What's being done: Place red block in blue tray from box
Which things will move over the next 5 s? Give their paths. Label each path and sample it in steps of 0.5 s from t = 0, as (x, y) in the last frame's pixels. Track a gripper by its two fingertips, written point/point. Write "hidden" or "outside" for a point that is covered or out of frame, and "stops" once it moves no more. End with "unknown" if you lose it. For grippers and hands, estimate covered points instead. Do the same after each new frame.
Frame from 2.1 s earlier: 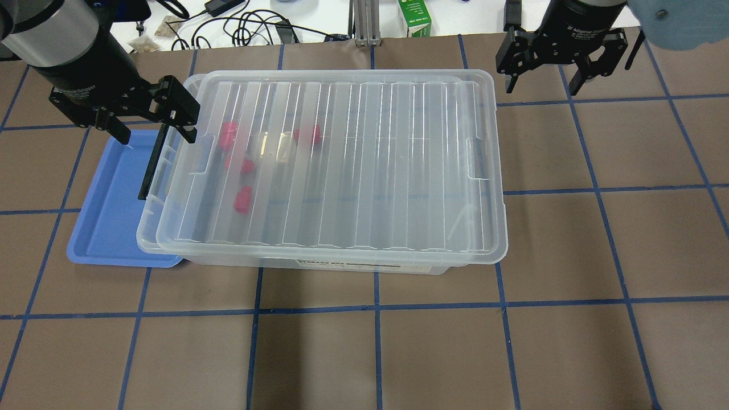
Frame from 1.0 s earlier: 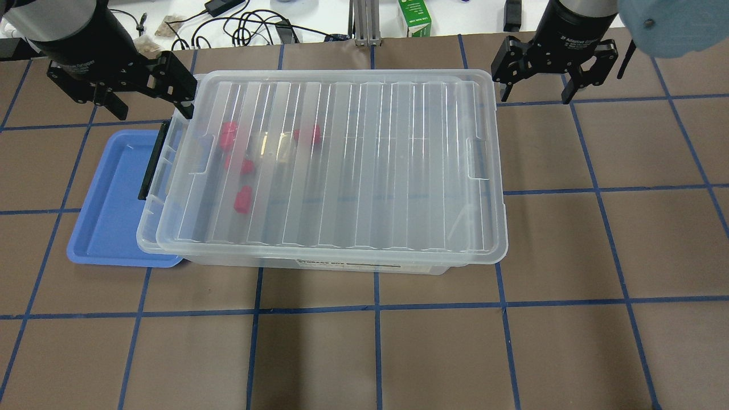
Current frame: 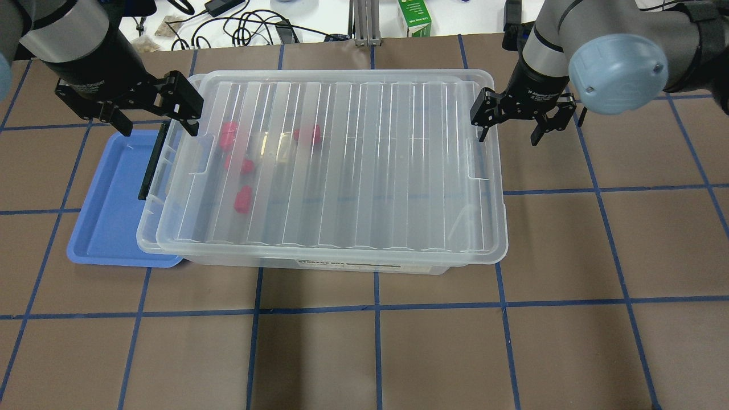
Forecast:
clear plastic lid: (339, 162) (339, 162) (340, 162) (354, 161) (374, 159) (399, 159) (414, 159) (424, 159) (437, 159) stops
robot's left gripper: (134, 131)/(194, 130) (143, 136)/(203, 131) (145, 140)/(205, 134) (142, 137)/(202, 132) (145, 139)/(204, 133) (149, 141)/(208, 136) (150, 141)/(208, 136) (163, 142)/(218, 137) (189, 150)/(237, 145) (209, 167)/(252, 163) (215, 178)/(257, 175)
robot's right gripper: (483, 139)/(532, 142) (482, 145)/(529, 148) (487, 145)/(534, 148) (501, 141)/(548, 144) (524, 137)/(571, 140) (549, 136)/(596, 137) (565, 135)/(612, 135) (573, 135)/(621, 133) (589, 135)/(638, 133) (588, 131)/(637, 130) (593, 113)/(647, 112)

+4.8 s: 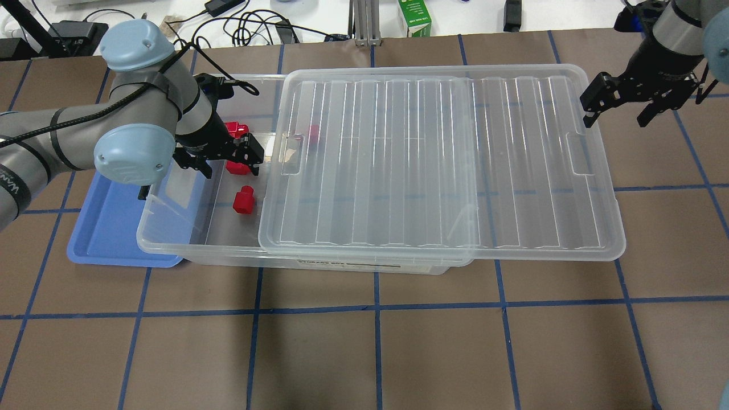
red block: (244, 200) (244, 200) (244, 200) (244, 200) (244, 200) (244, 200) (244, 200) (244, 200) (238, 191) (202, 155) (125, 133)
robot's left gripper: (213, 175)/(256, 172) (217, 182)/(258, 180) (220, 187)/(260, 185) (221, 190)/(260, 188) (222, 192)/(261, 190) (225, 198)/(263, 196) (228, 204)/(264, 201) (241, 207)/(256, 206) (236, 197)/(250, 196) (206, 163)/(223, 162) (118, 138)/(136, 135)
robot's right gripper: (589, 122)/(640, 121) (606, 89)/(666, 90) (612, 83)/(674, 83) (605, 86)/(666, 87) (602, 93)/(662, 94) stops

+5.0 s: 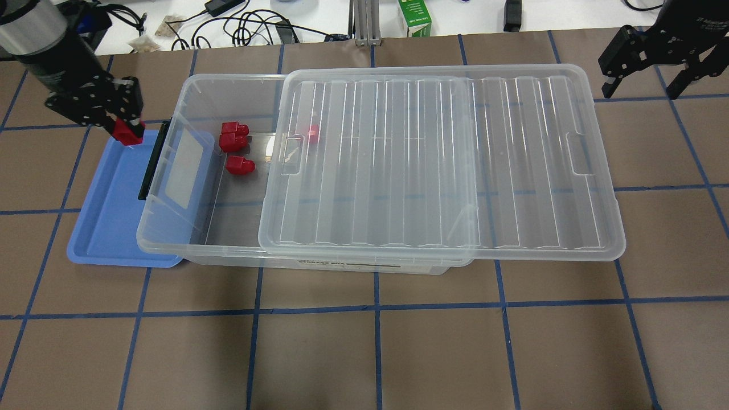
clear plastic lid: (439, 159) (439, 159) (439, 159) (439, 159) (439, 159) (438, 159) (433, 159) (408, 159) (382, 159) (358, 159) (343, 159)
red block: (125, 131) (123, 151) (122, 171) (124, 185) (130, 193) stops
robot's left gripper: (126, 138)/(144, 135) (92, 151)/(107, 150) (111, 180)/(124, 180) (117, 192)/(131, 191) (90, 172)/(123, 169) (87, 127)/(135, 123) (139, 116)/(198, 116) (170, 137)/(230, 135) stops
robot's right gripper: (607, 94)/(668, 95) (615, 102)/(674, 103) (637, 126)/(692, 123) (634, 146)/(686, 143) (624, 161)/(675, 158) (615, 165)/(665, 162) (604, 163)/(653, 160) (580, 159)/(629, 156) (552, 158)/(601, 155) (521, 160)/(569, 157) (506, 161)/(555, 159)

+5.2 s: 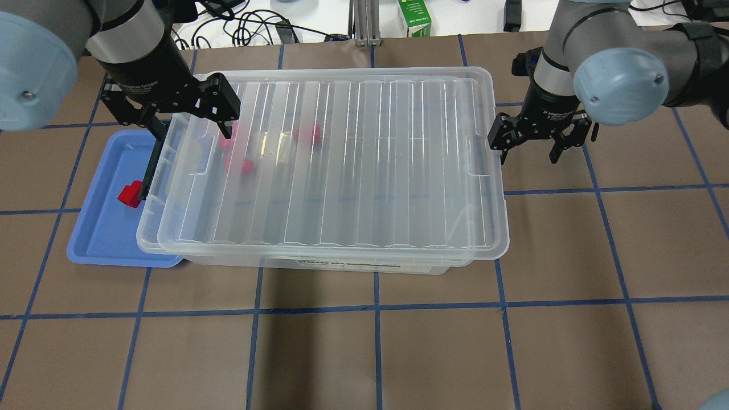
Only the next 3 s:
robot's right gripper: (503, 162)/(552, 160) (503, 158)/(551, 156) (511, 120)/(562, 118) (500, 110)/(555, 105) (505, 103)/(563, 97) (509, 110)/(568, 104) (512, 118)/(572, 112)

